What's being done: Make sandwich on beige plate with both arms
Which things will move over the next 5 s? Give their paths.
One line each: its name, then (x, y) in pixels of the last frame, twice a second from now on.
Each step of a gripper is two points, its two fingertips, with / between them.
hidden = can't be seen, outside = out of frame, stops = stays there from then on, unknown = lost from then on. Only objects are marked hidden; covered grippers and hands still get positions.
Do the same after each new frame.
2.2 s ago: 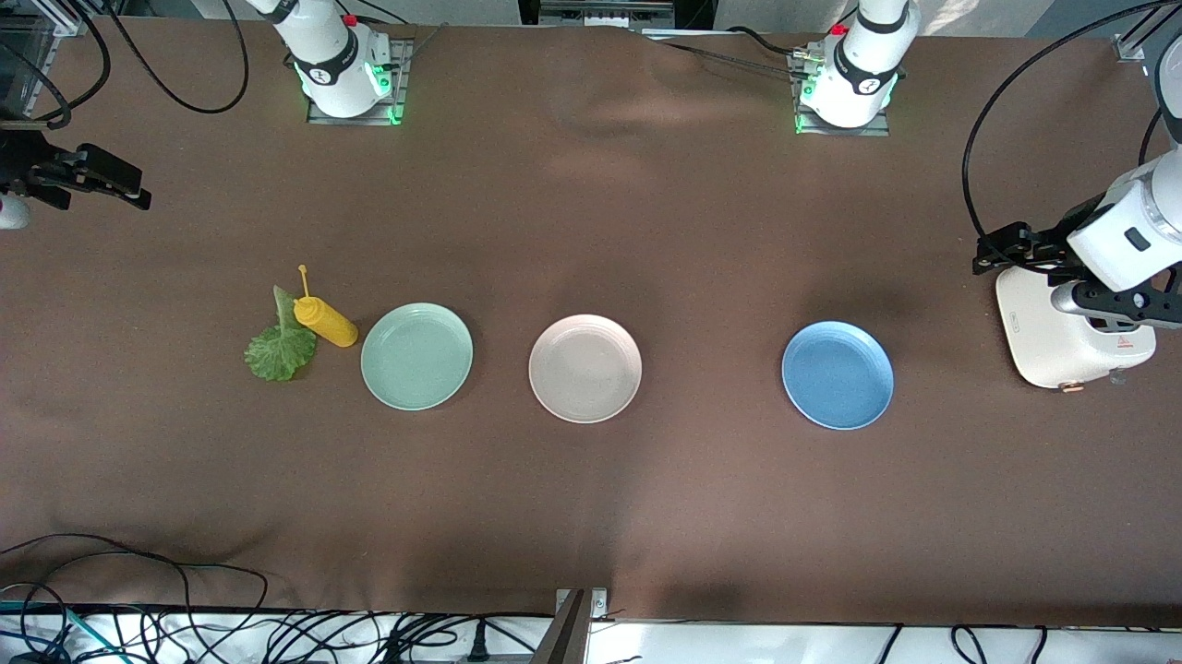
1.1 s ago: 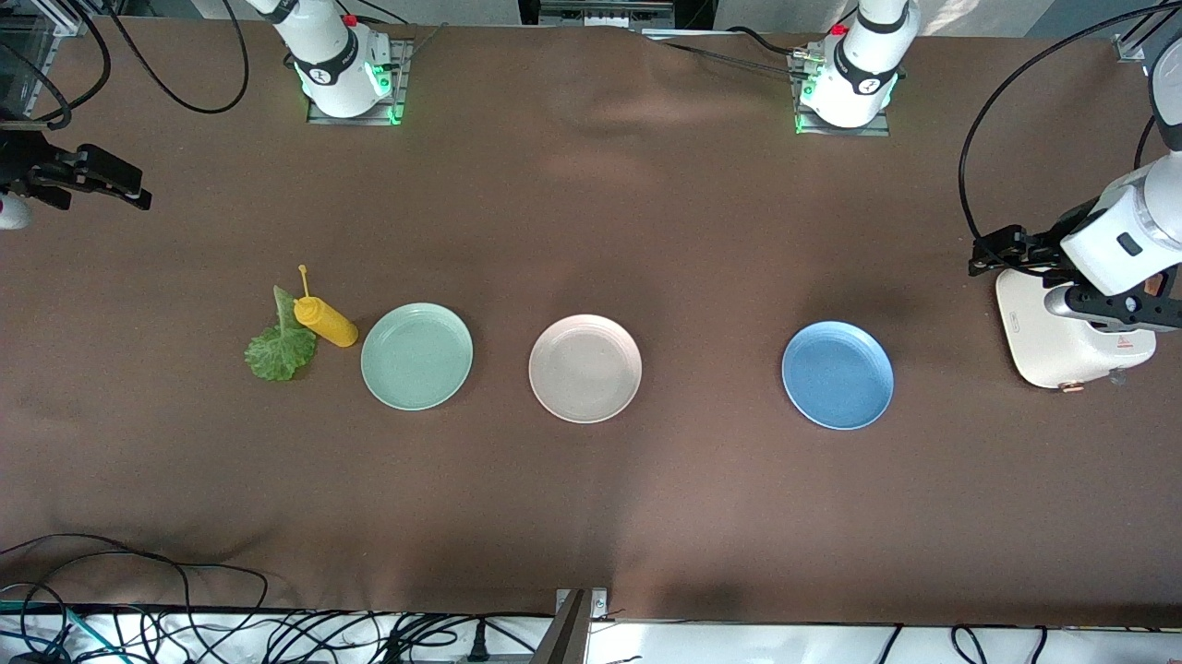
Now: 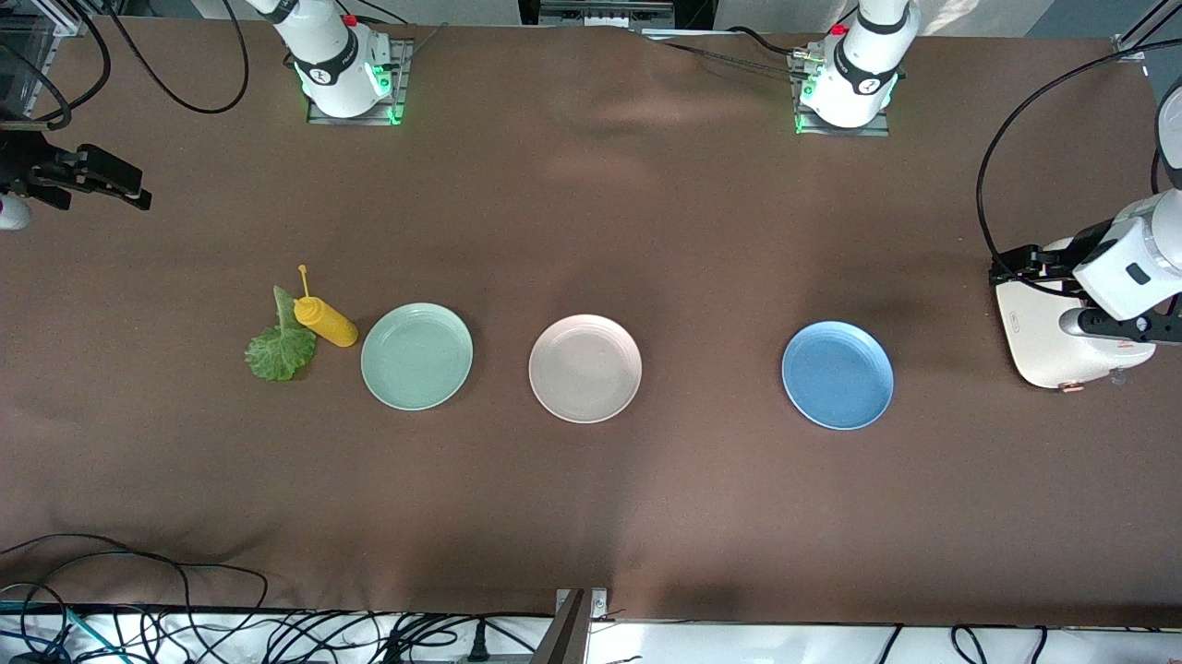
bread slice: hidden (1110, 280) (1110, 280) (1110, 280) (1109, 280) (1107, 279) (1105, 279) (1074, 275) (1026, 275) (900, 310) (784, 343)
robot's left gripper: (993, 277)/(1060, 284) (1053, 266)/(1120, 269) (1084, 261)/(1146, 261) (1081, 269)/(1141, 269) (1074, 273)/(1134, 275) (1070, 276)/(1121, 278) (1106, 273)/(1115, 275) (1138, 249)/(1146, 251) (1057, 260)/(1061, 262) (928, 298)/(931, 300) (800, 328)/(804, 330)

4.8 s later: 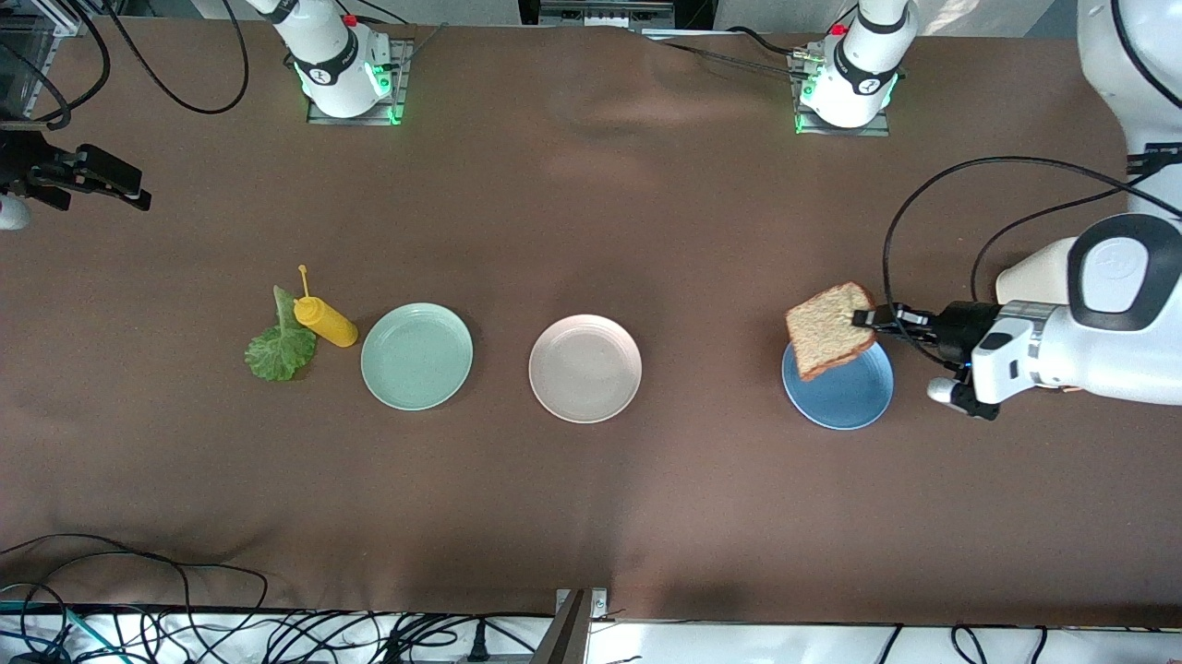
bread slice: (829, 330) (725, 361) (637, 383) (601, 379) (589, 371) (577, 364) (581, 365) stops
robot's left gripper: (852, 317)/(855, 319) (744, 350)/(747, 351) (649, 370)/(652, 370) (606, 367)/(609, 368) (591, 359)/(595, 360) (586, 351)/(591, 351) (591, 363)/(620, 362) (635, 390)/(667, 386) (736, 384)/(772, 386) (858, 348)/(905, 354) (948, 288)/(1007, 292)
robot's right gripper: (70, 203)/(144, 203) (71, 203)/(145, 203) (72, 203)/(146, 203) (72, 203)/(147, 203) (74, 203)/(148, 203) (80, 204)/(154, 203) (86, 205)/(160, 203) (93, 207)/(167, 205) stops

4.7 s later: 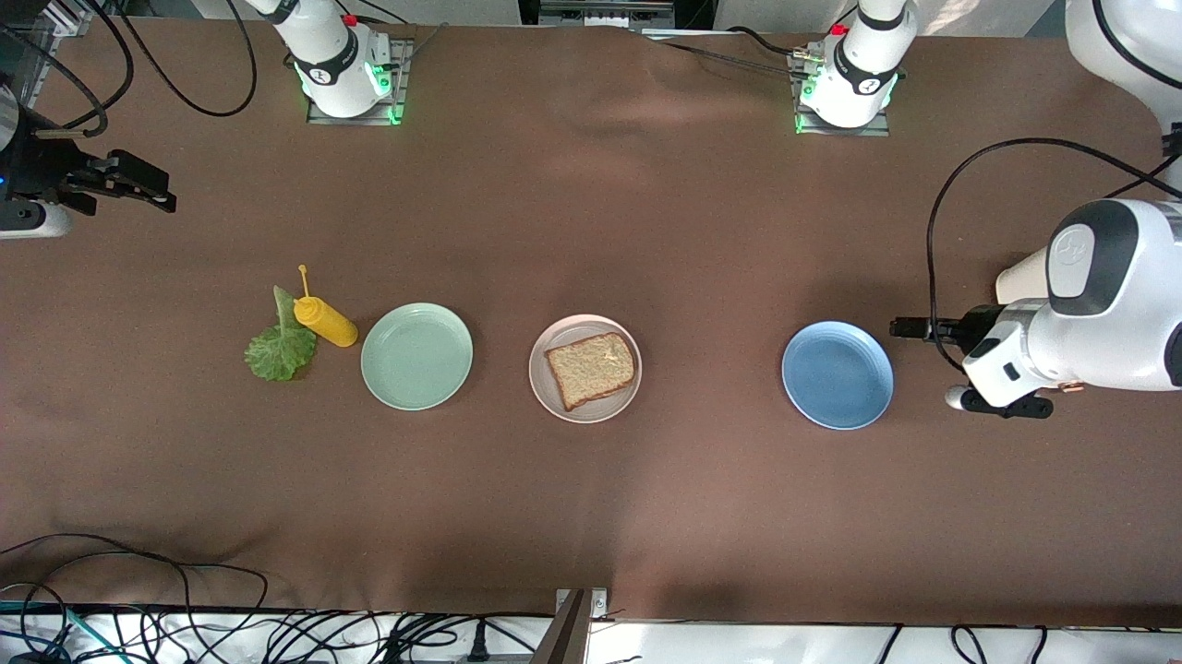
green lettuce leaf: (281, 345) (281, 345) (281, 345) (281, 345) (281, 345) (281, 345) (280, 346) (268, 351) (251, 363) (270, 375) (379, 368)
robot's left gripper: (893, 327)/(946, 334) (966, 273)/(1027, 277) (973, 237)/(1039, 242) (977, 215)/(1047, 216) (984, 210)/(1054, 211) (1001, 209)/(1071, 207) stops
robot's right gripper: (96, 208)/(170, 206) (96, 208)/(170, 206) (102, 210)/(177, 206) (136, 246)/(205, 241) (176, 301)/(232, 292) (224, 315)/(270, 308) (254, 312)/(288, 308) (262, 321)/(264, 321) (229, 320)/(231, 320) (264, 324)/(267, 324) (453, 299)/(455, 299)

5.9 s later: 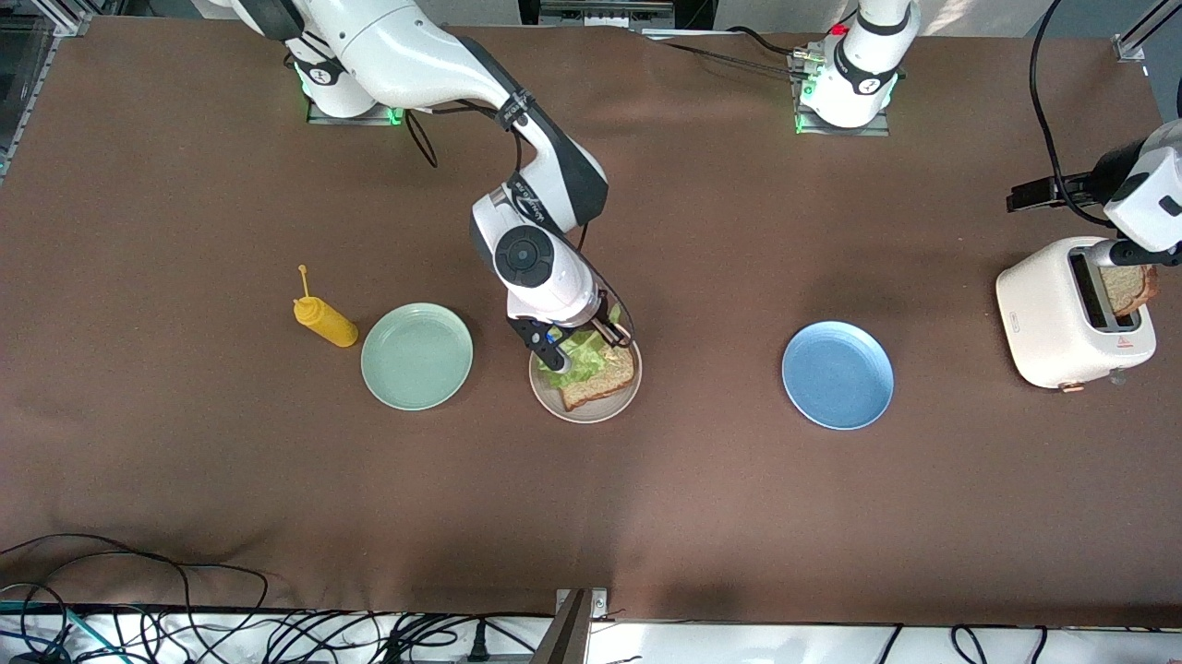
green lettuce leaf: (578, 354) (583, 368) (582, 379) stops
robot's right gripper: (604, 327)/(606, 329) (607, 348)/(609, 350) (593, 345)/(613, 365) (560, 320)/(599, 355) (464, 288)/(515, 317) (372, 257)/(429, 278) (257, 268)/(314, 266) (178, 282)/(227, 263) (196, 319)/(232, 283) (252, 344)/(268, 298) (291, 356)/(295, 308)

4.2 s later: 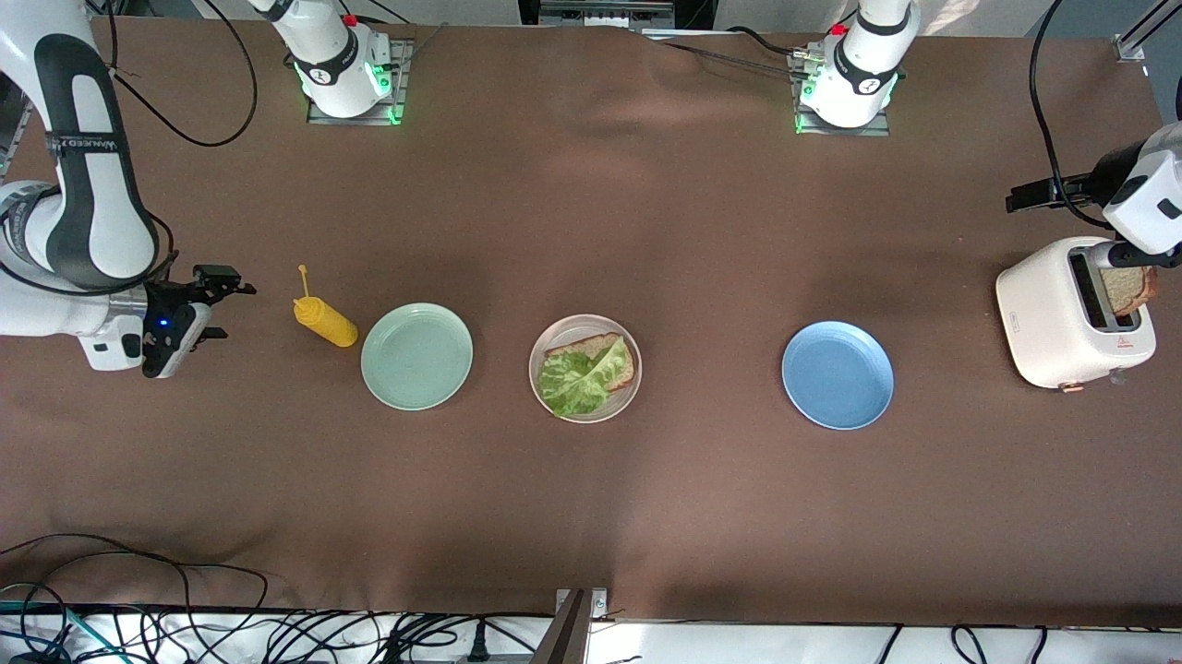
yellow mustard bottle: (325, 321) (325, 321) (325, 321) (325, 321) (324, 322) (324, 329) (371, 335) (430, 326) (447, 335) (473, 340) (478, 338)
robot's right gripper: (221, 331)/(249, 291) (271, 351)/(280, 303) (306, 354)/(307, 305) (337, 348)/(334, 300) (350, 331)/(348, 315) (339, 337)/(338, 326) (367, 338)/(367, 331) (421, 341)/(423, 334) (460, 347)/(461, 340) (482, 357)/(481, 351) (489, 353)/(487, 347)

